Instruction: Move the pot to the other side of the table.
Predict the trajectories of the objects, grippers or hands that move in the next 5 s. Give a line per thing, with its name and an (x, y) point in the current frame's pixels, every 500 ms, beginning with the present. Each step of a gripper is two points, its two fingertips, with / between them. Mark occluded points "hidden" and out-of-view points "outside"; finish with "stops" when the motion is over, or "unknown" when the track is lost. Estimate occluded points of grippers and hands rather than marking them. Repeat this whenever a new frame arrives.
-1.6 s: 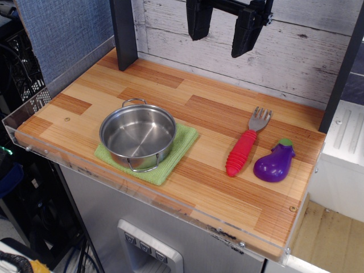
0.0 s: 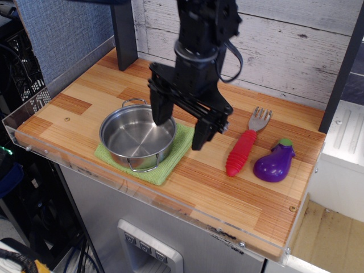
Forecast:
steel pot: (138, 136) (138, 136) (138, 136) (136, 133) (137, 133) (114, 114) (91, 100) (71, 97) (66, 98) (73, 110) (78, 111)
black robot gripper: (160, 123)/(197, 149) (154, 134)/(187, 158) (152, 142)/(177, 161) (156, 144)/(166, 154) (158, 146)/(165, 153) (134, 120)/(141, 126) (109, 102)/(116, 106) (87, 96)/(95, 101) (83, 98)/(90, 103) (95, 117)/(103, 122) (93, 113)/(111, 122)

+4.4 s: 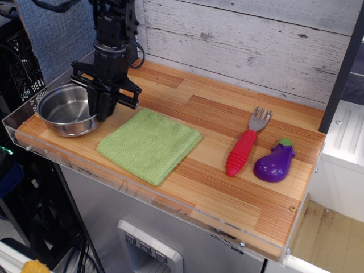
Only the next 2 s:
steel pot: (72, 110) (78, 111) stops
black robot gripper: (93, 115)/(101, 121) (96, 116)/(110, 124) (79, 98)/(114, 113) (104, 81)/(141, 98) (119, 71)/(158, 89)

